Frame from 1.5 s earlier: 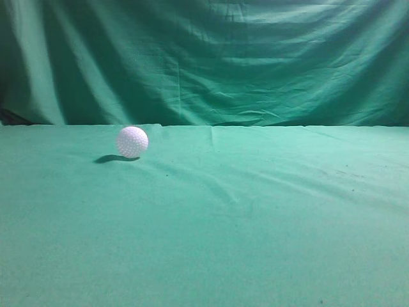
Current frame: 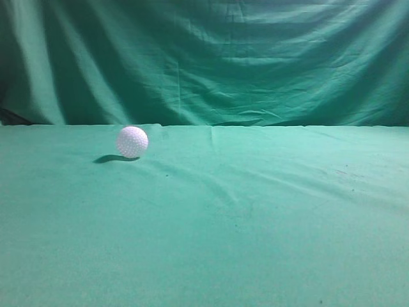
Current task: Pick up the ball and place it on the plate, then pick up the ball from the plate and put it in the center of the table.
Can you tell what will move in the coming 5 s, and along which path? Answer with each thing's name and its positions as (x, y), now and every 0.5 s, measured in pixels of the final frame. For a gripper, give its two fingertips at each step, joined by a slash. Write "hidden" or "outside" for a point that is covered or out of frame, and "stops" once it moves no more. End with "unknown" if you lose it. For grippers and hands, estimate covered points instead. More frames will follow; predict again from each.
white dimpled ball: (132, 142) (132, 142) (132, 142) (132, 142) (132, 142) (132, 142) (132, 142) (132, 142) (131, 142) (127, 141) (26, 59)
left gripper: outside outside outside outside outside outside (107, 88)/(121, 85) (114, 122)/(144, 120) (109, 147)/(150, 146) (114, 148)/(143, 148) (15, 66)/(45, 66)

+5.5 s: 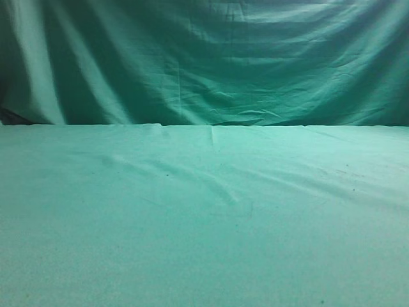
white dimpled ball: hidden hidden hidden hidden (134, 155) (238, 164) (302, 169) (325, 170) stops

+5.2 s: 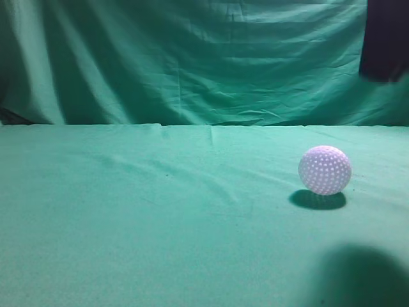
white dimpled ball: (325, 170) (325, 170) (317, 159) (281, 142) (226, 141) (171, 139) (136, 139) stops
right gripper: (374, 78)/(394, 79) (321, 164)/(379, 153) (293, 176)/(347, 164) (260, 156)/(301, 149) (206, 153)/(244, 147) (152, 149)/(187, 145) (116, 133)/(154, 131) (114, 66)/(152, 68) outside outside outside

